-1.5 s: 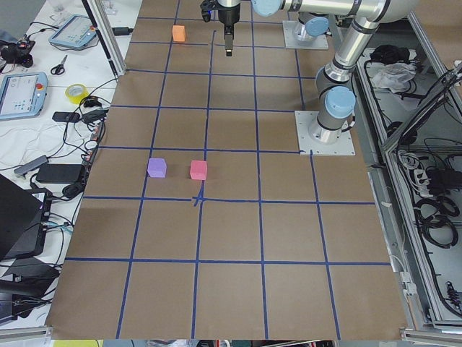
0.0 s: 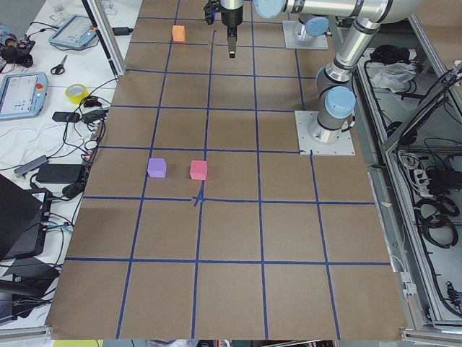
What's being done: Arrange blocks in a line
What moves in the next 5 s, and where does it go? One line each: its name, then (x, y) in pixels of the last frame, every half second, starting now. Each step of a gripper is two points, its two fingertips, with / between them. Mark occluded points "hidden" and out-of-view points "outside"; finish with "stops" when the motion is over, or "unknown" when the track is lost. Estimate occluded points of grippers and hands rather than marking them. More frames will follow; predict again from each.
robot's right gripper: outside outside outside outside outside (187, 10)/(188, 0) (181, 24)/(182, 14) (178, 30)/(179, 21) (176, 34)/(179, 25) (175, 36)/(177, 28) (175, 36)/(176, 31)

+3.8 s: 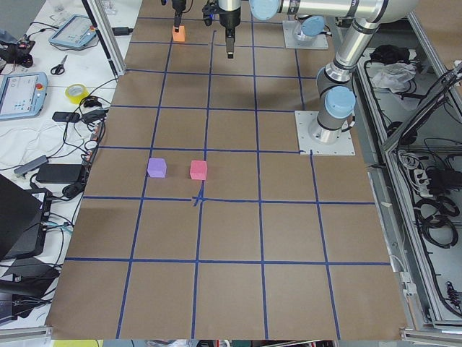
orange block: (179, 33) (179, 33) (179, 33) (178, 34) (178, 36) (183, 52) (188, 68) (190, 74) stops
robot's left gripper: (231, 59)/(231, 45) (228, 56)/(228, 42) (225, 55)/(226, 41) (224, 53)/(224, 39) (223, 53)/(223, 39) (222, 53)/(222, 39) (222, 53)/(223, 39) (222, 53)/(222, 38) (222, 54)/(223, 40) (229, 59)/(229, 45) (222, 57)/(222, 43)
robot's right gripper: (177, 32)/(179, 24) (176, 36)/(178, 27) (175, 36)/(176, 31) (174, 32)/(176, 27) (173, 38)/(175, 33) (179, 60)/(182, 55) (184, 75)/(186, 69) (186, 77)/(188, 71) (185, 77)/(189, 66) (182, 57)/(186, 47) (184, 22)/(187, 13)

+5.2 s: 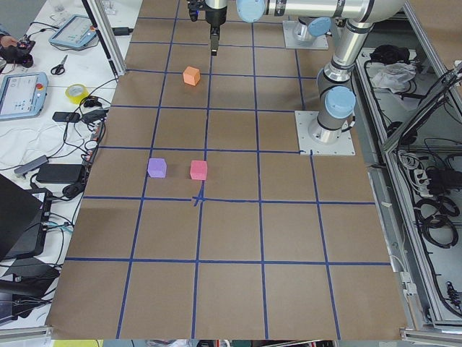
orange block: (191, 76) (191, 76) (191, 76) (191, 76) (190, 76) (188, 77) (185, 83) (178, 107) (171, 131) (171, 144) (172, 152)
robot's left gripper: (213, 56)/(214, 41) (196, 59)/(199, 46) (188, 67)/(192, 55) (186, 70)/(190, 58) (187, 78)/(191, 66) (189, 82)/(193, 72) (180, 84)/(182, 77) (167, 104)/(169, 96) (166, 133)/(166, 124) (167, 153)/(168, 143) (169, 159)/(170, 149)
robot's right gripper: (190, 8)/outside outside outside outside stops

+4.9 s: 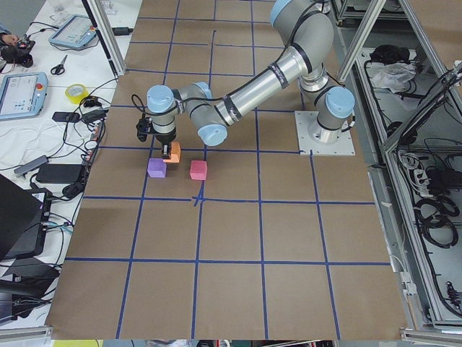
orange block: (172, 152) (175, 158) (178, 164) (180, 168) (180, 170) (181, 169) (181, 168) (183, 167) stops
robot's left gripper: (169, 158)/(169, 148) (171, 164)/(172, 154) (175, 170)/(176, 160) (177, 173)/(178, 163) (177, 175)/(178, 165) (179, 175)/(179, 166) (178, 174)/(179, 165) (181, 173)/(181, 163) (182, 175)/(183, 165) stops

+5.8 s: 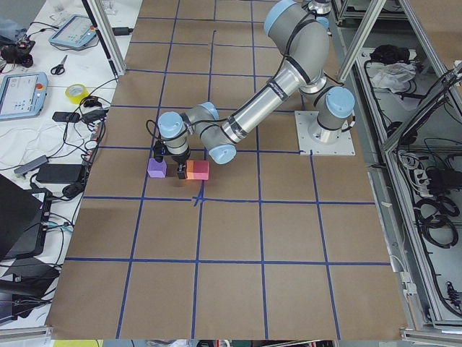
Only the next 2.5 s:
robot's left gripper: (185, 177)/(186, 159) (192, 137)/(195, 119) (206, 78)/(213, 64) (217, 50)/(224, 38) (214, 53)/(218, 38) (212, 53)/(216, 38)

